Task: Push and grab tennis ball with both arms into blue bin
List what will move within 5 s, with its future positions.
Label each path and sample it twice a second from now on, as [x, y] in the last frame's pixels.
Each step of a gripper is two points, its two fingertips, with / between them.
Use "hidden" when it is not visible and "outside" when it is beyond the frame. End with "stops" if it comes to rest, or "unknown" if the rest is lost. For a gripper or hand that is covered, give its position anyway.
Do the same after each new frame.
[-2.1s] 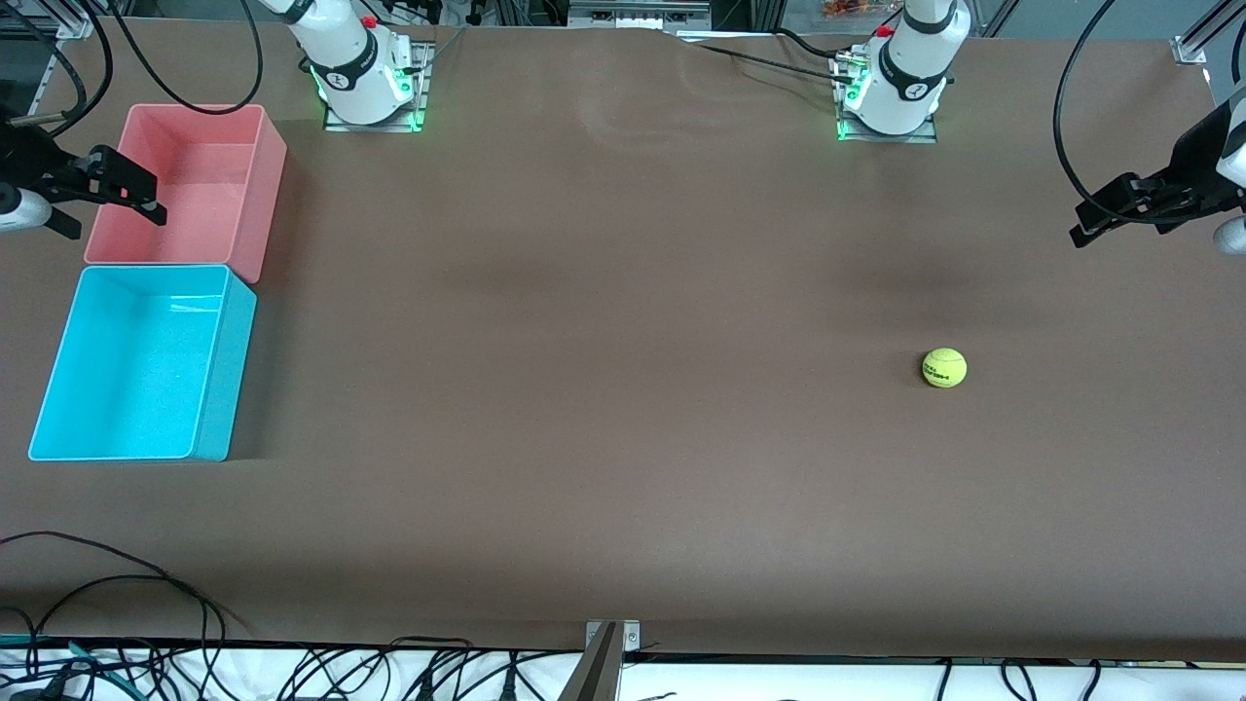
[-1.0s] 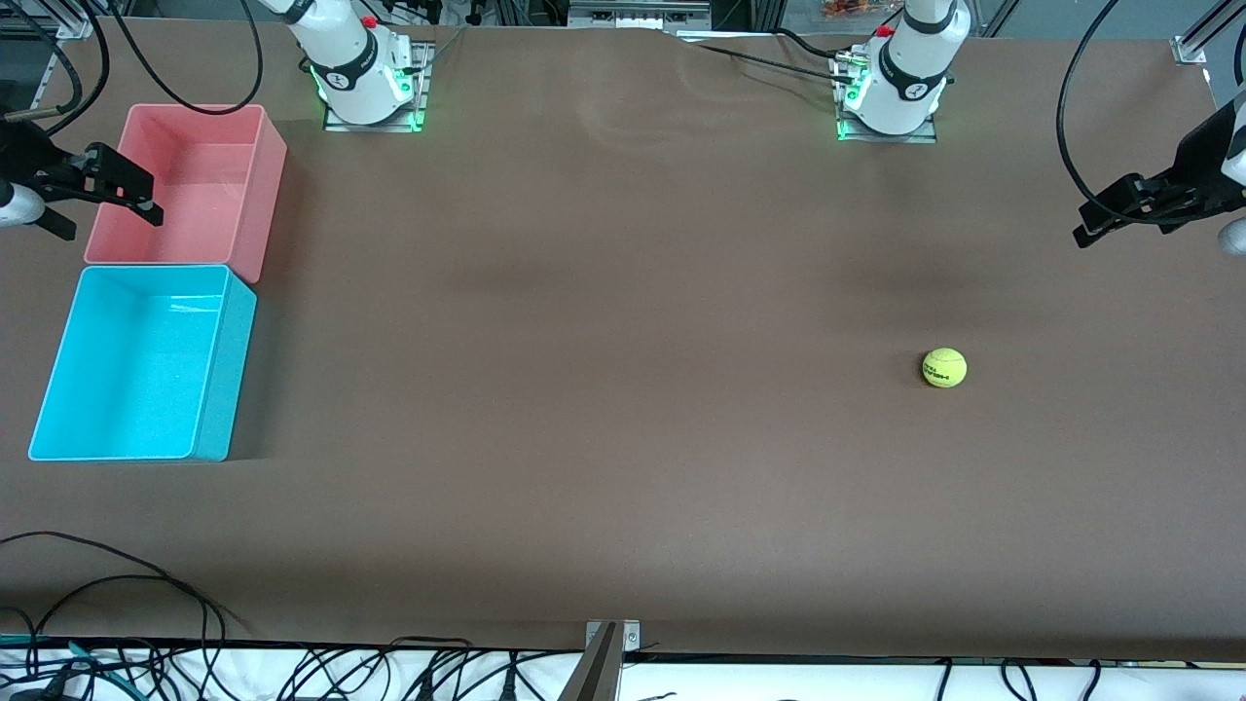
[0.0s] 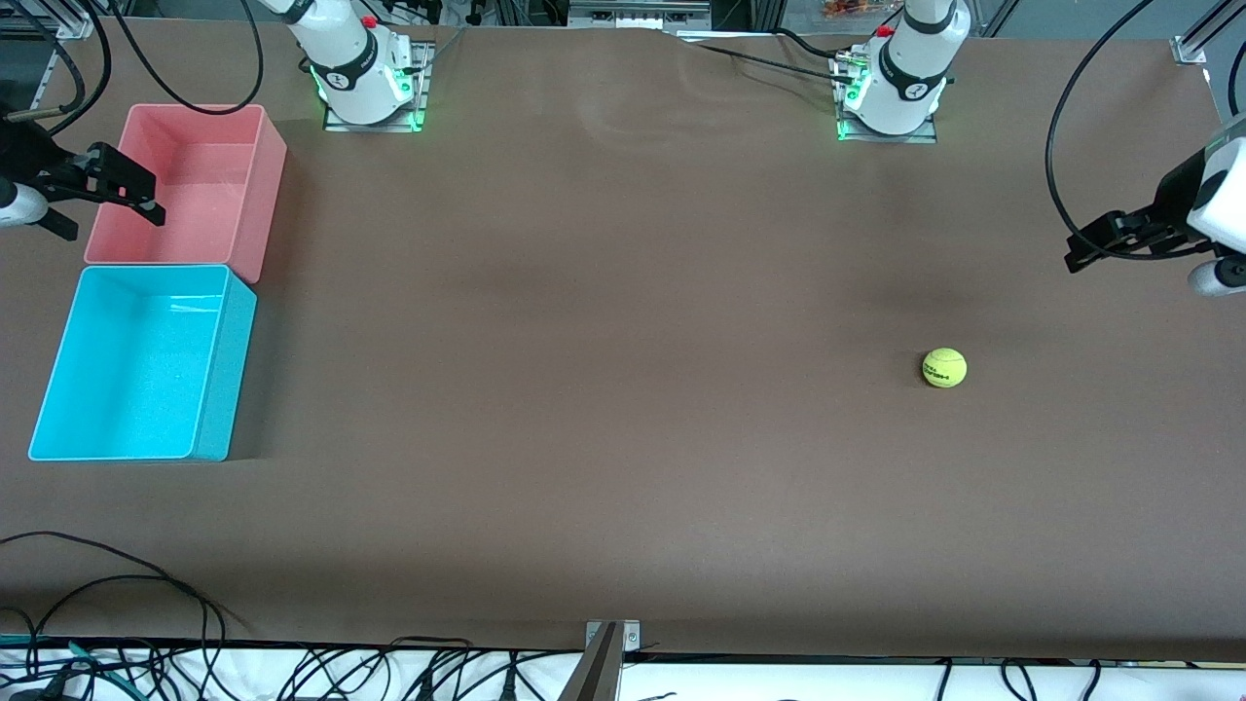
robot's left gripper: [1068, 267]/[1144, 253] [1066, 274]/[1140, 260] [1065, 270]/[1140, 260] [1049, 309]/[1118, 300] [1024, 326]/[1085, 319] [1027, 333]/[1050, 335] [1011, 317]/[1011, 318] [1007, 318]/[1008, 319] [1014, 342]/[1014, 343] [1002, 354]/[1002, 355] [991, 367]/[992, 368]

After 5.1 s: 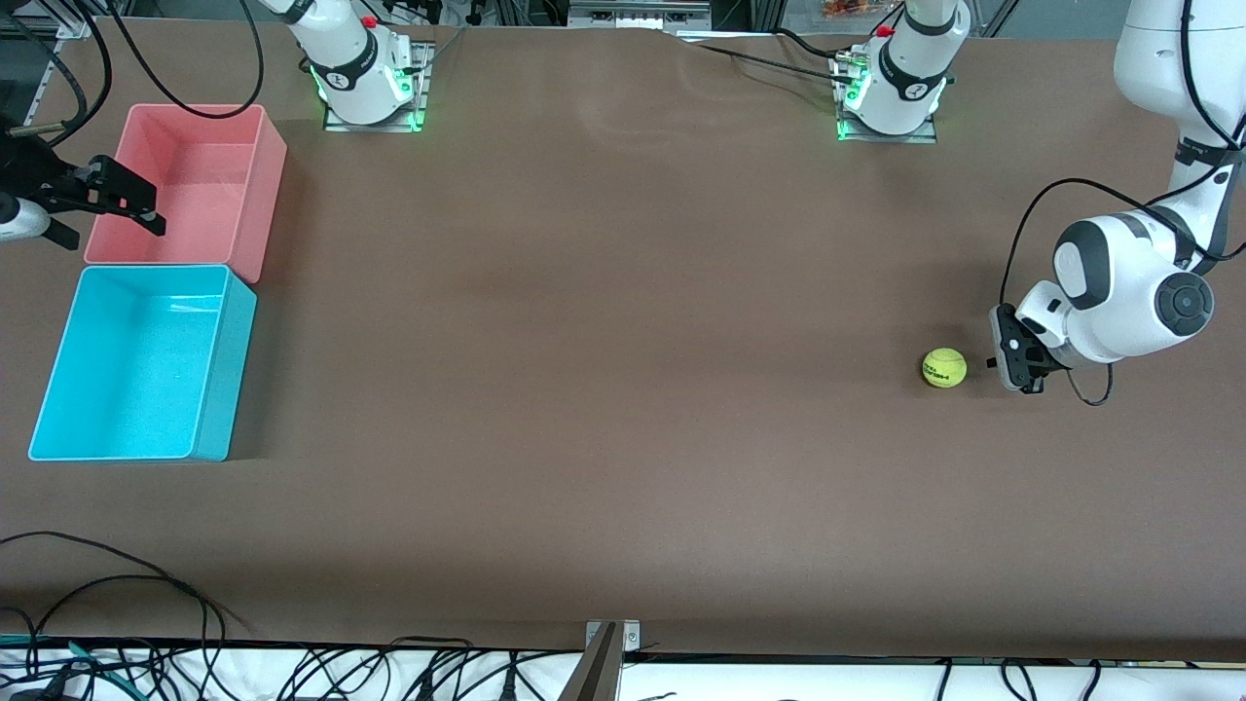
yellow tennis ball: [944, 368] [944, 368] [944, 368] [939, 367] [852, 347] [765, 328] [671, 300] [583, 273] [514, 254] [449, 236] [417, 228]
robot's left gripper: [991, 368]/[991, 368] [983, 373]/[983, 374] [975, 377]/[975, 378] [971, 381]/[972, 382] [919, 383]/[920, 384] [885, 394]/[885, 395] [921, 397]/[921, 397] [960, 367]/[971, 391] [996, 329]/[1027, 380] [1020, 323]/[1058, 374] [1041, 299]/[1090, 349]
robot's right gripper: [79, 242]/[159, 229] [79, 242]/[159, 229] [79, 242]/[159, 229] [80, 242]/[160, 229] [80, 242]/[160, 229] [80, 242]/[160, 229] [92, 238]/[171, 224] [172, 248]/[240, 234] [277, 255]/[336, 246] [346, 238]/[400, 231] [378, 219]/[428, 216]

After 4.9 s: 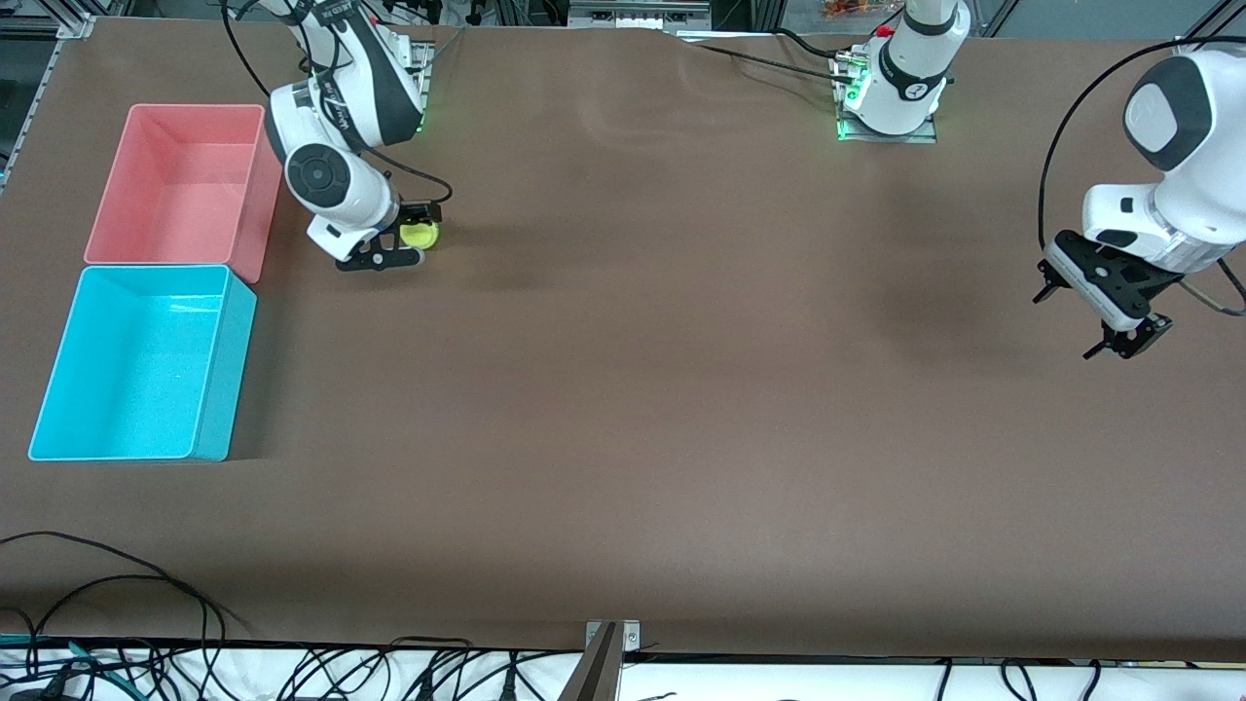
yellow tennis ball: [419, 230] [412, 224] [411, 220] [413, 220] [413, 220] [413, 220] hidden hidden hidden [265, 269] [135, 272]
robot's left gripper: [1040, 307]/[1086, 358] [1025, 277]/[1079, 324] [1034, 257]/[1091, 303] [1058, 242]/[1122, 286] [1068, 209]/[1148, 238] [1084, 195]/[1170, 213] [1056, 202]/[1141, 215] [1058, 201]/[1144, 212] [1077, 200]/[1166, 212] stops
robot's right gripper: [374, 225]/[425, 221] [372, 211]/[423, 211] [380, 209]/[430, 211] [382, 216]/[432, 215] [382, 223]/[423, 224] [386, 223]/[420, 226] [369, 234]/[405, 238] [362, 237]/[402, 241] [333, 248]/[378, 251] [245, 268]/[293, 272] [105, 274]/[152, 276]

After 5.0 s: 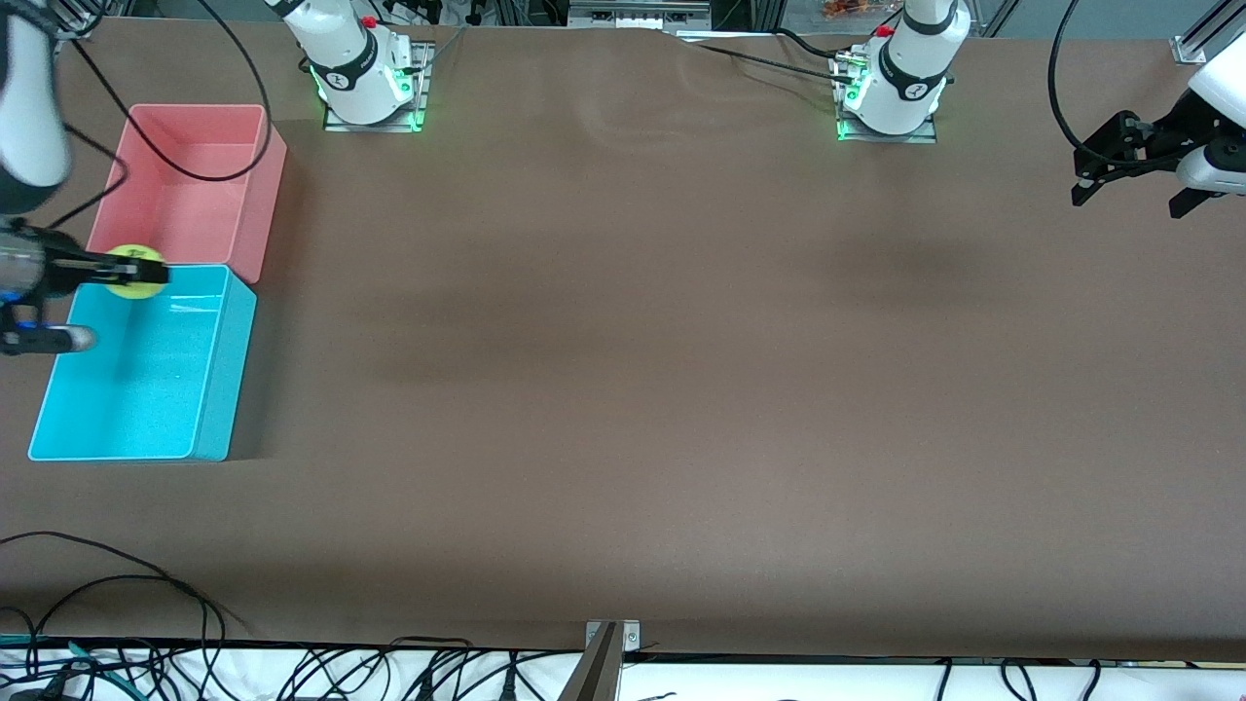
yellow tennis ball: [134, 271] [153, 290] [171, 309] [187, 321] [194, 313] [201, 305] stops
robot's right gripper: [114, 273]/[161, 275] [68, 306]/[110, 307] [130, 328]/[165, 327] [177, 322]/[209, 319] [173, 308]/[202, 302] [175, 311]/[215, 298] [159, 316]/[201, 302] [59, 310]/[110, 295] [5, 283]/[67, 277] [15, 248]/[93, 248] [24, 236]/[105, 237]

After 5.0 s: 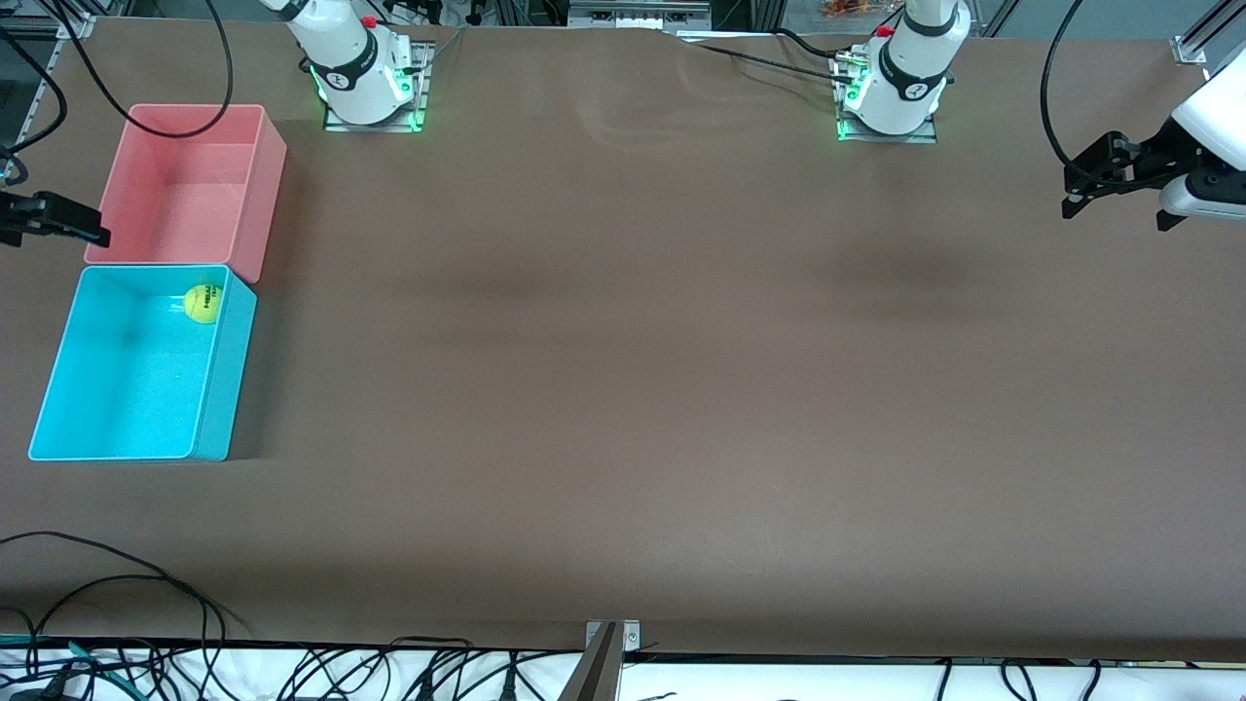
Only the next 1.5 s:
robot's right gripper: [23, 237]/[104, 239] [32, 216]/[117, 213] stops

